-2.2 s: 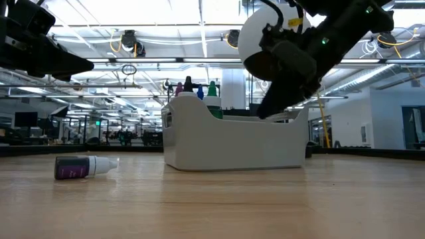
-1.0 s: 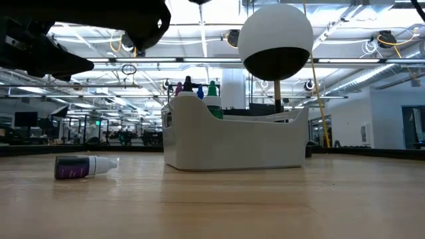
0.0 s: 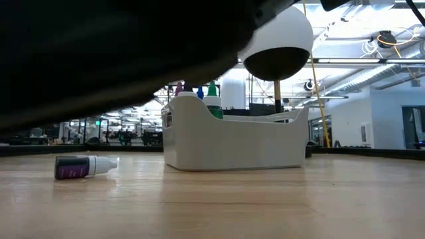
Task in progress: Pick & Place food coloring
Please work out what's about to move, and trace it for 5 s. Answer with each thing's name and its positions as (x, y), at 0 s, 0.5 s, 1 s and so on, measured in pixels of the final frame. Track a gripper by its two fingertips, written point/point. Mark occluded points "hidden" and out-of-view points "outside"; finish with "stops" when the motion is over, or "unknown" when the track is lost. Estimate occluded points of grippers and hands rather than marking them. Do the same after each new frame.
small blue food coloring bottle: hidden hidden (205, 1) (271, 84) (264, 114) (264, 123) (264, 128) hidden hidden hidden hidden
robot's right gripper: outside outside outside (270, 76)/(269, 77) (261, 106)/(262, 107) (263, 122)/(263, 122) (263, 122)/(263, 122) (263, 123)/(263, 122) (265, 124)/(264, 124) (259, 88)/(257, 89) outside

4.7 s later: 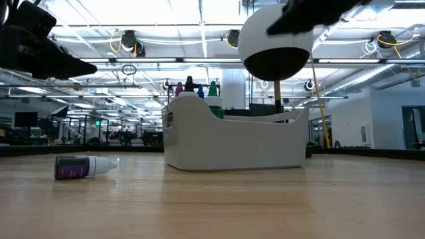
small purple food coloring bottle: (86, 167) (86, 167) (86, 167) (86, 167) (86, 167) (86, 167) (86, 167) (86, 167) (86, 165) (78, 169) (96, 141)
robot's left gripper: (98, 70)/(97, 69) (99, 67)/(98, 67) (98, 68)/(97, 67) (101, 52)/(99, 50) (97, 110)/(88, 107) (90, 133)/(81, 122) (85, 174)/(69, 186) (82, 177)/(72, 186) (82, 180)/(76, 183) (82, 183)/(71, 186) (92, 175)/(78, 176)
robot's right gripper: (267, 35)/(264, 37) outside (347, 10)/(347, 10) (348, 25)/(348, 25) (348, 17)/(347, 18) (348, 18)/(347, 18) (347, 18)/(347, 18) (348, 18)/(347, 18) (344, 25)/(344, 25) (343, 23)/(343, 23) (345, 20)/(345, 20)

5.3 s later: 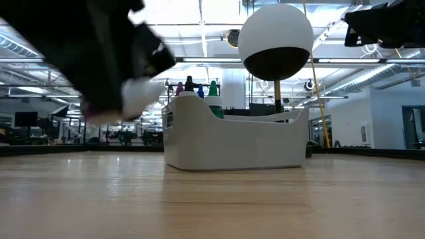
small purple food coloring bottle: (121, 102) hidden hidden hidden hidden (290, 1) (293, 19) (293, 34) (290, 42) (287, 47) (286, 51)
robot's left gripper: (132, 119)/(114, 112) outside outside outside outside outside (303, 22)/(303, 14) (306, 28)/(306, 20) (300, 38)/(301, 32) (297, 42)/(298, 35) (295, 47)/(297, 40)
robot's right gripper: (346, 14)/(346, 14) (319, 18)/(319, 18) outside outside outside outside (301, 2)/outside (308, 26)/(291, 15) (284, 46)/(268, 32) (280, 45)/(271, 38) (275, 52)/(267, 45)

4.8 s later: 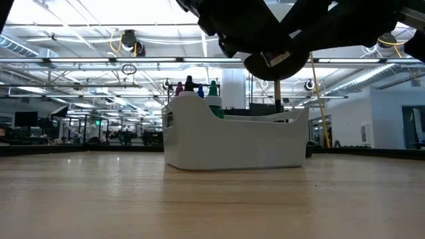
small purple food coloring bottle: (285, 50) (287, 52) (288, 53) (273, 69) hidden hidden hidden hidden hidden hidden hidden
robot's left gripper: (295, 46)/(297, 40) (296, 42)/(299, 29) (188, 14)/outside (86, 94)/(70, 90) (59, 113)/(51, 112) (61, 112)/(59, 111) (99, 104)/(98, 104) (134, 117)/(133, 117) (169, 156)/(169, 156) (174, 161)/(175, 161) (177, 162)/(177, 162)
robot's right gripper: (278, 50)/(269, 43) (277, 53)/(269, 47) (296, 77)/(289, 73) (260, 48)/(255, 48) (261, 115)/(256, 114) (267, 136)/(261, 135) (278, 101)/(271, 99) (311, 95)/(311, 95) (301, 125)/(301, 125) (297, 131)/(297, 131) (297, 130)/(297, 130)

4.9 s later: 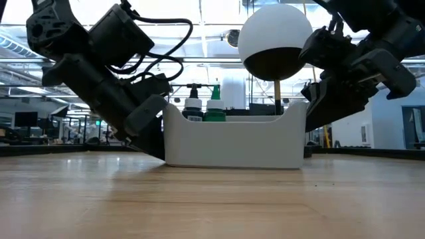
robot's left gripper: (177, 162)/(177, 162) (173, 165)/(174, 165) (173, 159)/(174, 159) (147, 165)/(147, 165) (133, 37)/(133, 36) (139, 27)/(139, 27) (106, 16)/(106, 16) (105, 58)/(105, 58) (107, 67)/(107, 67) (109, 78)/(109, 78) (110, 77)/(108, 77)
robot's right gripper: (297, 130)/(297, 130) (299, 133)/(299, 133) (300, 137)/(300, 137) (315, 144)/(315, 144) (310, 63)/(310, 63) (323, 39)/(323, 39) (333, 37)/(333, 37) (329, 60)/(329, 60) (328, 77)/(328, 77) (328, 76)/(328, 76) (327, 73)/(327, 73)

